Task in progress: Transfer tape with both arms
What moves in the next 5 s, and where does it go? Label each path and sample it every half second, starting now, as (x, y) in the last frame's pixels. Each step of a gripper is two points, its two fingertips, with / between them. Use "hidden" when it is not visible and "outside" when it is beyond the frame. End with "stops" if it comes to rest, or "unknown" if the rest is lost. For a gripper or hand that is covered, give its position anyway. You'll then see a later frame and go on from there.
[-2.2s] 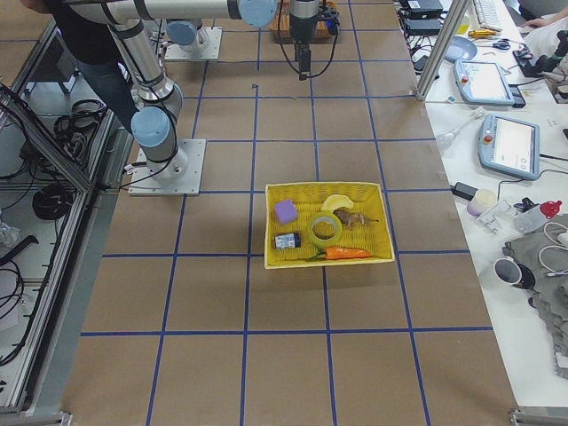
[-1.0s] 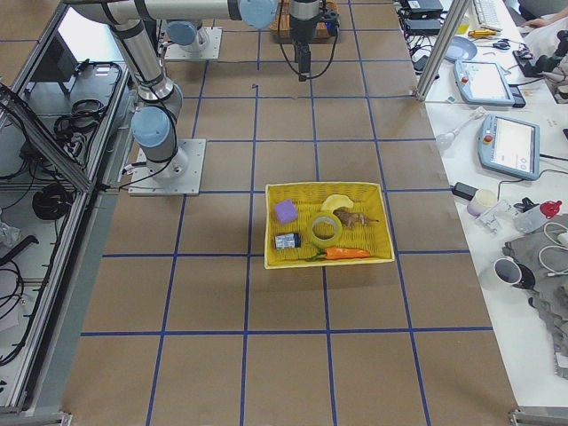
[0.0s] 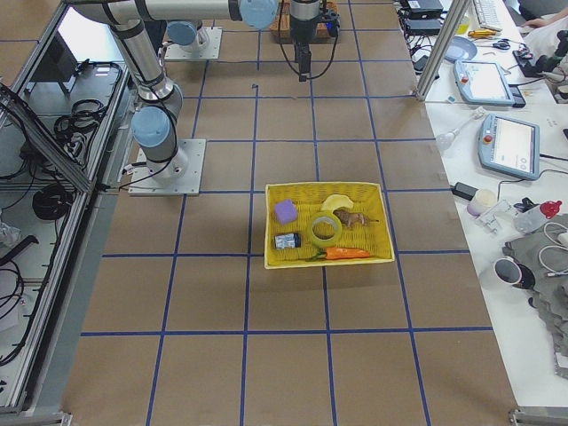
yellow tape roll: (325, 230) (325, 230) (325, 230) (325, 230) (325, 230) (325, 230) (325, 230) (325, 230) (322, 230) (324, 202) (322, 152)
robot's right gripper: (298, 63)/(302, 81) (298, 64)/(303, 81) (298, 66)/(302, 83) (308, 83)/(310, 102) (325, 140)/(326, 163) (329, 183)/(328, 207) (326, 204)/(324, 228) (322, 208)/(318, 230) (319, 217)/(318, 223) (322, 192)/(322, 198) (327, 122)/(327, 127)

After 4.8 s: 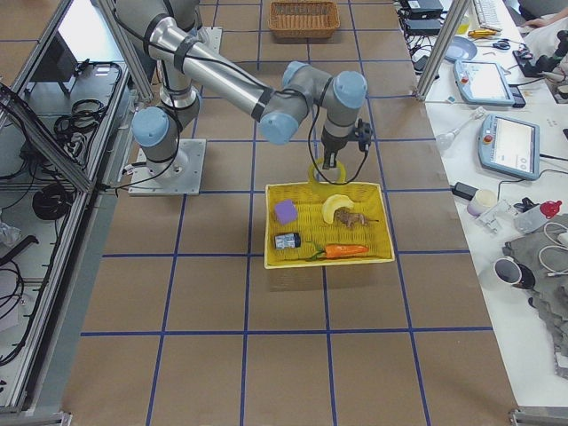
yellow tape roll: (327, 177) (317, 125) (305, 89) (290, 89) stops
robot's left gripper: outside outside outside outside outside outside (303, 7)/(307, 18) (303, 49)/(309, 61) (285, 71)/(290, 84) (279, 77)/(283, 89) (283, 82)/(284, 85)
robot's right gripper: (327, 155)/(327, 160) (322, 95)/(322, 99) (303, 78)/(303, 82) (289, 81)/(289, 84) (288, 80)/(288, 85) (301, 68)/(301, 83) (312, 74)/(315, 90) (310, 77)/(314, 94) (302, 68)/(306, 85) stops

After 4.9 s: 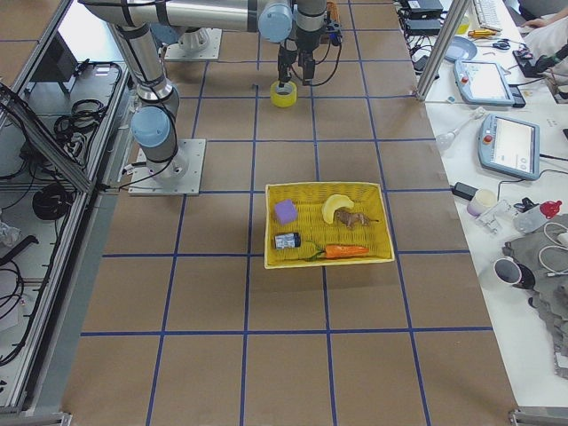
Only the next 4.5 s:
yellow tape roll: (283, 94) (304, 76) (322, 47) hidden hidden hidden hidden hidden hidden hidden
robot's left gripper: (281, 83)/(282, 86) (306, 60)/(307, 63) (320, 25)/(320, 28) (314, 5)/(313, 7) (307, 8)/(306, 10) (306, 9)/(304, 14) outside/(314, 5) outside outside/(308, 1) outside/(307, 0)

